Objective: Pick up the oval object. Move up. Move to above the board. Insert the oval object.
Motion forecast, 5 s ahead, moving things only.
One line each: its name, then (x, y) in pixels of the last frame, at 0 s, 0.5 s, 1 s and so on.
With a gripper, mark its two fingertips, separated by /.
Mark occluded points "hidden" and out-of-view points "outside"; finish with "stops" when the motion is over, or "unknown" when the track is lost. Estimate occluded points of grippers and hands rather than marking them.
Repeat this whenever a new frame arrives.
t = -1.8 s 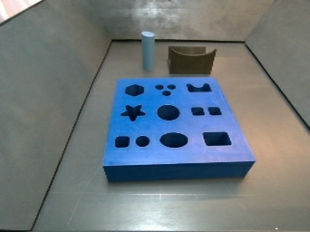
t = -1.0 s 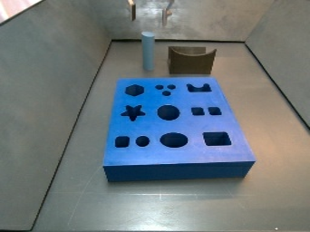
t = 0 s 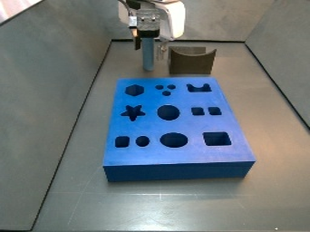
light blue oval peg: (148, 51) (148, 51) (147, 51) (147, 51) (147, 52) (145, 53) (146, 53) (145, 38) (141, 21) (138, 4) hidden
gripper: (160, 59)/(140, 51) (160, 58)/(142, 49) (158, 53)/(140, 44) (153, 51)/(145, 47) (153, 52)/(145, 48) (152, 53)/(144, 49) (151, 54)/(143, 50) (151, 37)/(142, 33) (147, 18)/(139, 14) outside outside

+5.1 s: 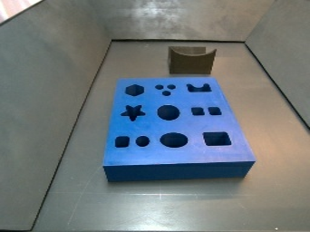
light blue oval peg: hidden hidden hidden hidden hidden (147, 7) (147, 21) (158, 40) (171, 46) (171, 72) (174, 86)
gripper: outside outside outside outside outside outside (165, 26)/(135, 27) (175, 37)/(144, 38) (193, 37)/(164, 38) (184, 67)/(156, 72) (195, 80)/(168, 86)

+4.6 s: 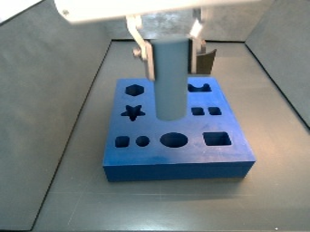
light blue oval peg: (171, 78) (175, 88) (179, 98) (181, 107) (177, 110) (175, 113) (177, 112) (172, 113) (170, 120) (177, 112) (175, 114)
gripper: (187, 73)/(159, 78) (197, 82)/(170, 87) (200, 93)/(175, 98) (194, 101)/(170, 106) (189, 104)/(166, 109) (186, 111)/(162, 116) (191, 106)/(167, 111) (186, 108)/(162, 113) (184, 115)/(159, 120) (194, 106)/(170, 110) (187, 110)/(164, 114)

